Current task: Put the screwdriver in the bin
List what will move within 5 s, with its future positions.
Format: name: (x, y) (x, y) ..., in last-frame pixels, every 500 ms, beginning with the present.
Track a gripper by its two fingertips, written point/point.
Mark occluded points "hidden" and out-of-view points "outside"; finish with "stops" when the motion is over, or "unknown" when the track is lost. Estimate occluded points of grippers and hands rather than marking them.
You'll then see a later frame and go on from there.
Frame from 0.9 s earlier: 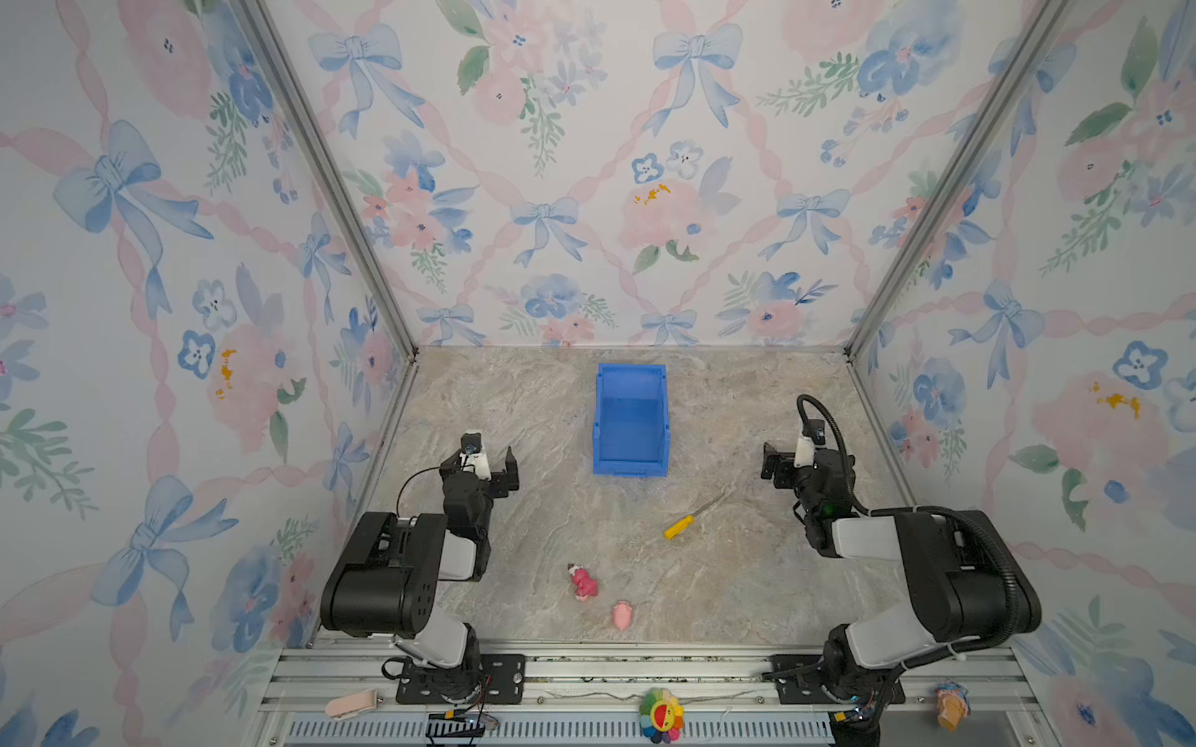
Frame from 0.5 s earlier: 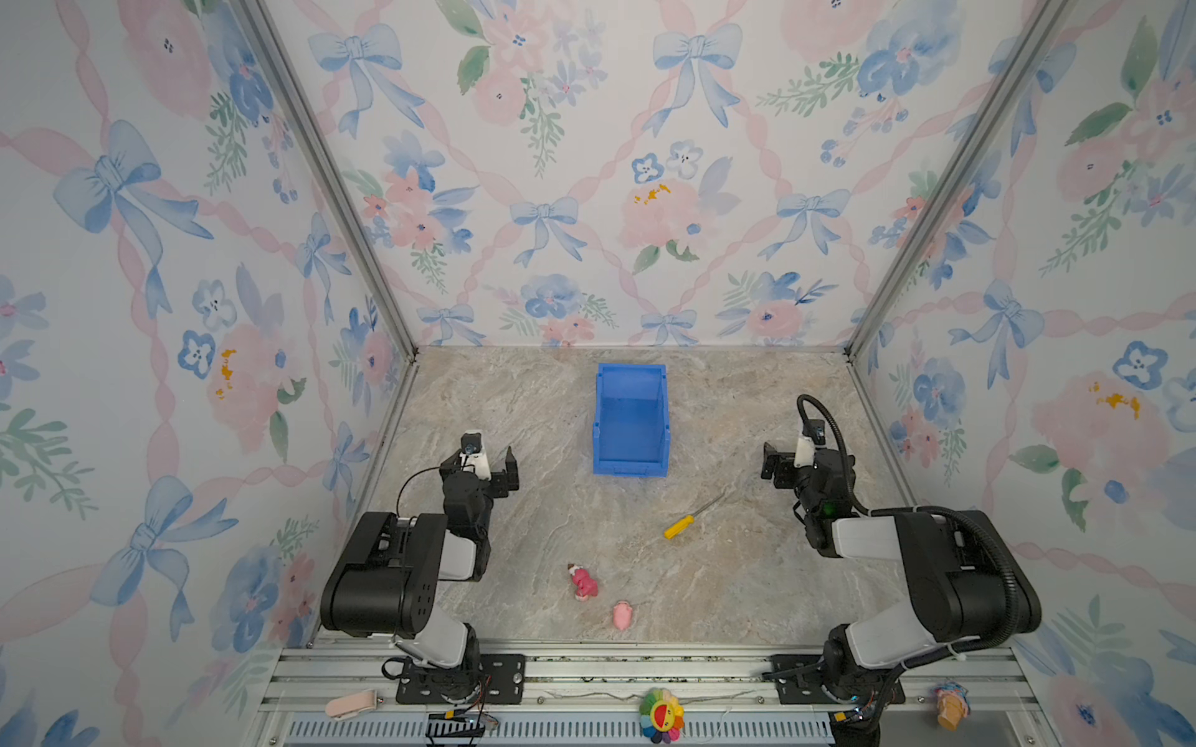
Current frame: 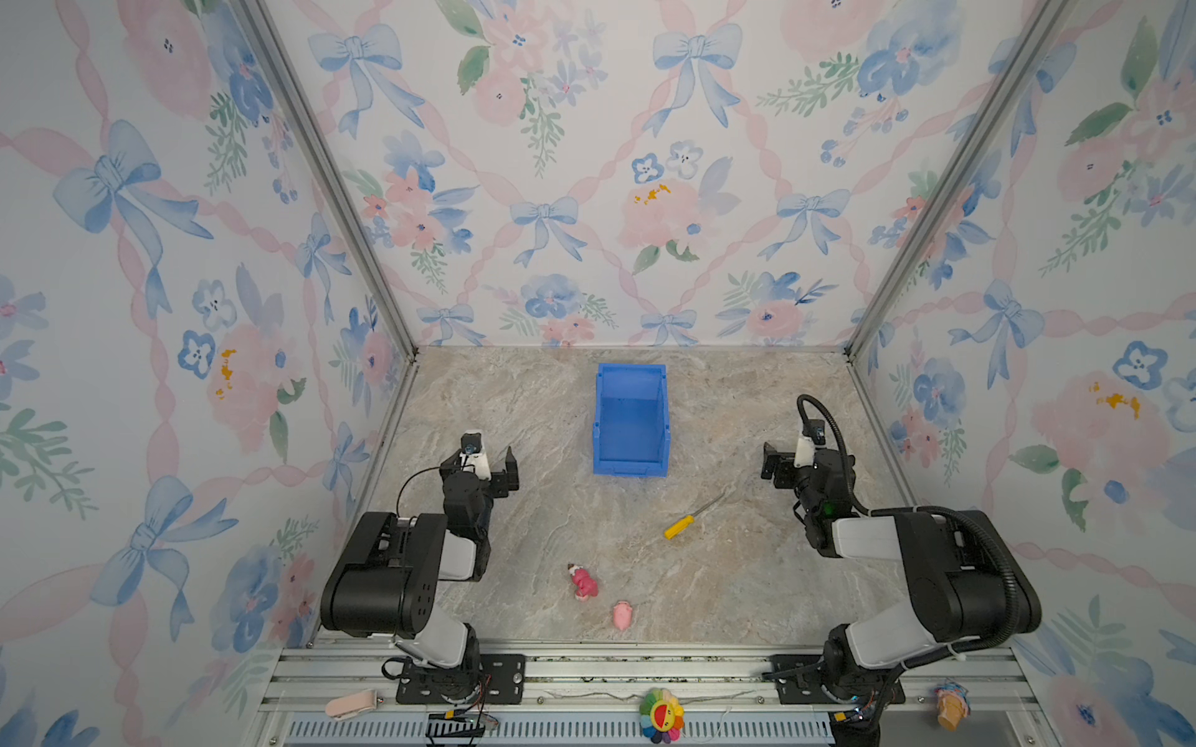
left gripper: (460, 450)/(510, 446) (460, 450)/(510, 446) (451, 444)/(503, 440) (450, 440)/(502, 436) (464, 443)/(514, 441) (476, 448)/(525, 448) (483, 460)/(531, 461) (488, 476)/(536, 478) (484, 479)/(533, 481) (492, 483)/(541, 486) (502, 484)/(550, 488)
right gripper: (766, 443)/(819, 446) (766, 443)/(819, 446) (777, 435)/(827, 439) (770, 424)/(812, 437) (718, 460)/(757, 481) (672, 497)/(712, 523) (666, 509)/(702, 534) (671, 516)/(693, 533) (675, 525)/(688, 535) (680, 536)/(695, 541) (685, 531)/(700, 534)

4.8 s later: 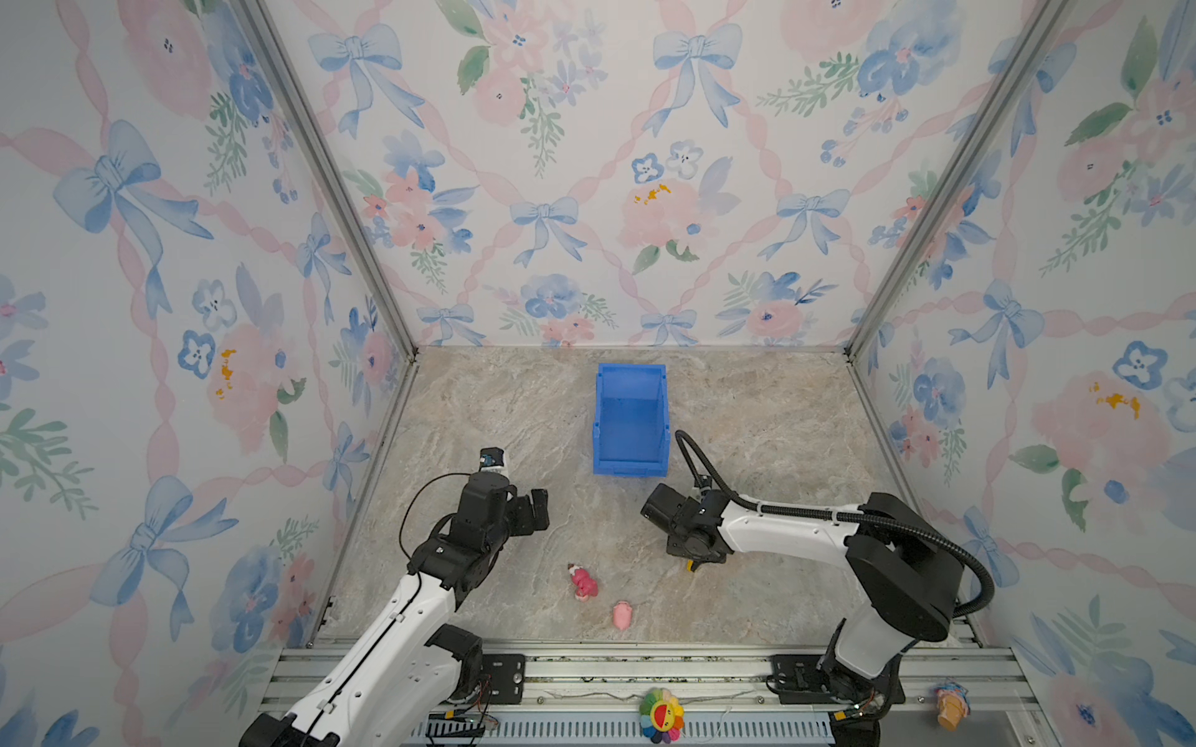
yellow-handled screwdriver: (699, 540) (692, 502) (676, 466) (637, 439) (621, 428) (617, 433) stops
left gripper: (497, 486)/(546, 489) (508, 482)/(555, 486) (517, 479)/(564, 483) (520, 476)/(568, 480) (516, 476)/(566, 479) (507, 475)/(558, 477) (496, 472)/(550, 473) (483, 476)/(535, 476) (469, 486)/(522, 486) (462, 492)/(519, 493) (467, 473)/(518, 473)
right gripper: (688, 547)/(703, 551) (681, 512)/(697, 514) (665, 477)/(681, 479) (627, 449)/(642, 451) (611, 438)/(626, 440) (607, 441)/(622, 443) (604, 439)/(625, 442) (654, 443)/(691, 446) (737, 464)/(789, 466) (804, 499)/(859, 502) (780, 480)/(832, 482)

